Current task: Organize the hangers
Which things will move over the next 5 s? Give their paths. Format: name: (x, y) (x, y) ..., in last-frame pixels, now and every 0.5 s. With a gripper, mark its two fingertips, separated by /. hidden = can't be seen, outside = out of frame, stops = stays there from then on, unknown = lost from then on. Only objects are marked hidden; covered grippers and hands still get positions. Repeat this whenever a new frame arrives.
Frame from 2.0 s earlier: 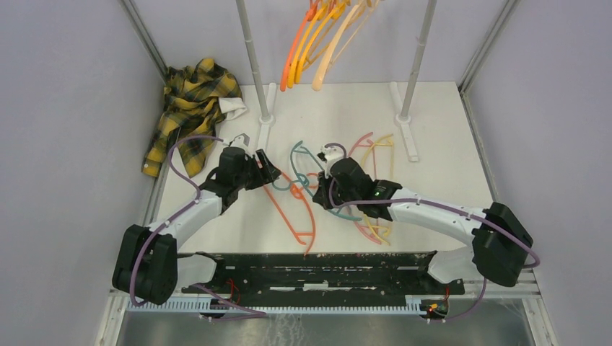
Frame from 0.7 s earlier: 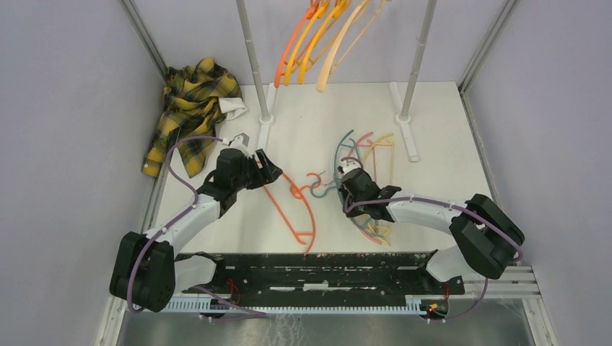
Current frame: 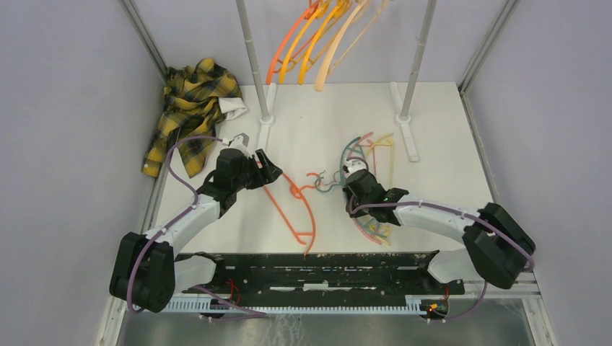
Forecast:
teal hanger: (358, 184) (371, 153) (385, 102) (394, 58) (382, 41) (379, 31) (377, 33) (374, 34) stops
robot's left gripper: (266, 176)/(281, 171) (266, 176)/(282, 171) (266, 165)/(282, 160) (267, 167)/(283, 161) (267, 169)/(284, 164) (268, 170)/(284, 165) (267, 165)/(283, 160) (271, 171)/(286, 167) (288, 199)/(302, 198) (291, 203)/(305, 201) (287, 200)/(300, 197)
robot's right gripper: (348, 208)/(349, 208) (370, 173)/(371, 173) (368, 122)/(368, 122) (384, 67)/(385, 67) (377, 43)/(377, 43) (377, 25)/(377, 26) (375, 32)/(376, 32) (372, 56)/(384, 72) (395, 90)/(416, 99) (372, 140)/(392, 143) (342, 181)/(358, 179)

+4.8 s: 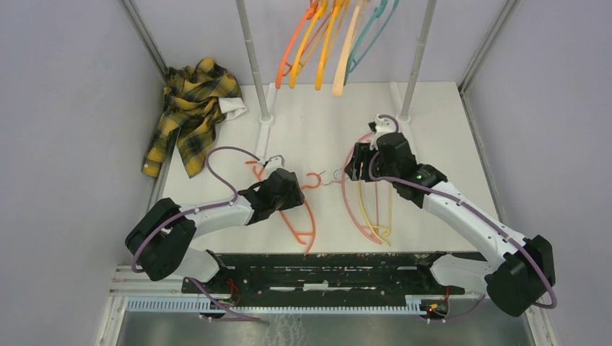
robot's left gripper: (289, 199)/(303, 195) (289, 197)/(297, 195) (288, 195)/(298, 192) (280, 194)/(292, 190) (289, 189)/(300, 185) (294, 184)/(298, 183) (288, 186)/(292, 185) (281, 182)/(284, 181) (279, 183)/(282, 182) (276, 183)/(278, 182) (271, 186)/(279, 182)
robot's right gripper: (346, 169)/(362, 168) (342, 185)/(357, 183) (343, 191)/(357, 189) (335, 201)/(349, 198) (335, 201)/(348, 198) (334, 202)/(347, 198) (330, 205)/(343, 201) (314, 208)/(325, 204) (303, 219)/(314, 214) (297, 222)/(302, 219) (299, 219)/(301, 218)

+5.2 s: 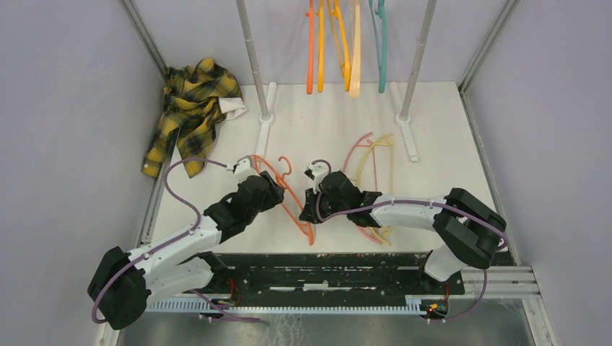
teal hanger: (380, 36) (384, 36) (385, 36) (388, 36) (389, 36) stops
orange hanger: (284, 194) (273, 184) (276, 187) (277, 189) (277, 182) (269, 181) (271, 142) (277, 88) (281, 61) (278, 42) (279, 35)
robot's left gripper: (270, 194)/(282, 188) (274, 198)/(285, 192) (271, 197)/(282, 191) (274, 193)/(285, 187) (283, 186)/(285, 184) (280, 184)/(281, 183) (279, 157)/(281, 157) (284, 98)/(286, 97) (288, 71)/(290, 71) (290, 44)/(292, 43) (289, 40)/(291, 39)
robot's right gripper: (301, 217)/(302, 216) (287, 211)/(289, 210) (291, 209)/(293, 207) (286, 210)/(287, 208) (279, 210)/(280, 209) (293, 205)/(305, 196) (330, 198)/(347, 187) (340, 192)/(359, 182) (337, 192)/(356, 181) stops

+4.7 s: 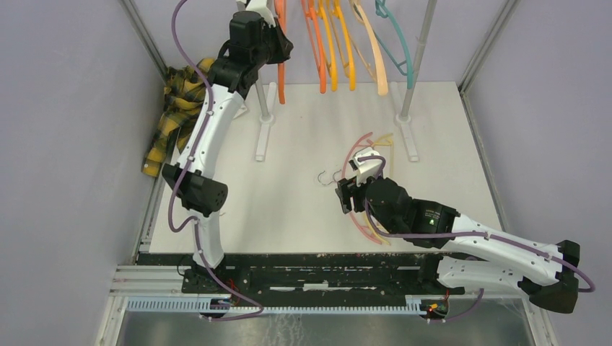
orange hanger: (280, 38) (278, 32) (282, 31) (282, 29) (268, 36) (264, 48) (260, 46) (257, 48) (260, 46) (276, 33) (286, 23)
robot's left gripper: (289, 45)/(291, 44) (287, 34)/(289, 34) (292, 32)/(293, 31) (290, 27)/(291, 27) (281, 34)/(282, 34) (279, 52)/(280, 51) (276, 53)/(277, 52) (272, 62)/(274, 61) (270, 71)/(278, 69) (256, 87)/(275, 84) (252, 93)/(272, 89)
robot's right gripper: (336, 189)/(356, 178) (334, 187)/(355, 176) (329, 180)/(350, 169) (325, 179)/(347, 168) (298, 166)/(319, 153) (259, 131)/(283, 118) (254, 120)/(271, 113) (255, 112)/(276, 105) (267, 111)/(271, 110) (290, 88)/(294, 87) (284, 71)/(288, 70)

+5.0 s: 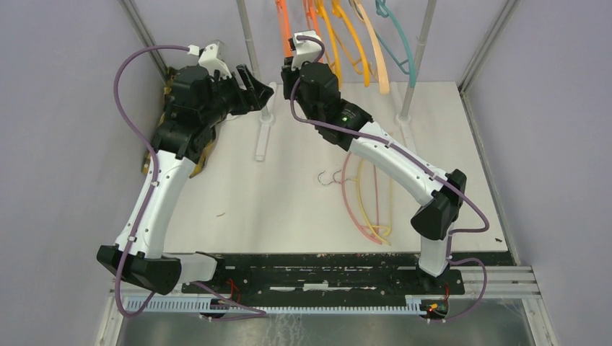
orange hanger: (286, 23) (291, 27) (301, 35) stops
pale yellow hanger with metal hook: (374, 188) (374, 188) (374, 188) (374, 188) (374, 188) (374, 188) (380, 191) (396, 180) (447, 163) (435, 110) (401, 78)
robot's left gripper: (252, 93)/(272, 90) (252, 96)/(272, 93) (254, 105)/(274, 102) (261, 127)/(280, 124) (265, 134)/(282, 130) (266, 136)/(284, 133) (267, 139)/(284, 136) (267, 140)/(284, 137) (267, 140)/(283, 136) (266, 130)/(283, 127) (266, 131)/(282, 127)
robot's right gripper: (284, 72)/(288, 71) (292, 84)/(299, 83) (304, 106)/(334, 100) (350, 166)/(378, 159) (364, 200)/(379, 197) (359, 213)/(368, 212) (364, 215)/(364, 215) (378, 199)/(378, 199) (425, 188)/(425, 188) (414, 146)/(414, 146) (386, 112)/(386, 112)

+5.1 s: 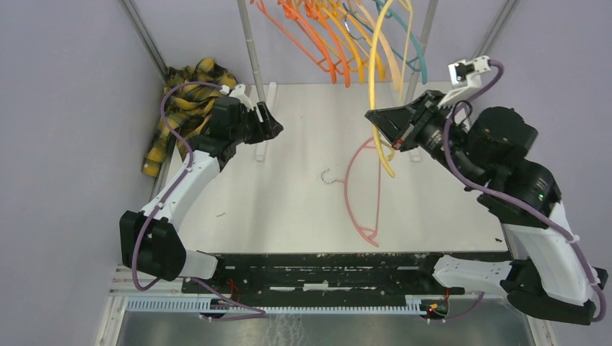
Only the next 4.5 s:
teal hanger: (400, 35) (397, 34) (395, 34) (385, 36) (384, 36) (381, 37) (376, 37) (374, 37) (374, 35) (369, 35)
orange hanger: (302, 35) (303, 35) (304, 36) (302, 37) (299, 38) (296, 38) (296, 39) (294, 40) (290, 40) (285, 40)
pale yellow hanger with metal hook: (387, 75) (366, 75) (397, 63) (399, 60) (408, 56) (406, 59) (411, 59) (399, 76) (384, 68) (387, 45)
robot's right gripper: (369, 109)/(369, 109) (353, 102)/(353, 102) (380, 95)/(380, 95) (382, 87)/(382, 87) (391, 74)/(391, 74) (387, 64)/(387, 64) (398, 75)/(398, 75) (388, 88)/(388, 88) (373, 77)/(373, 77) (376, 51)/(376, 51)

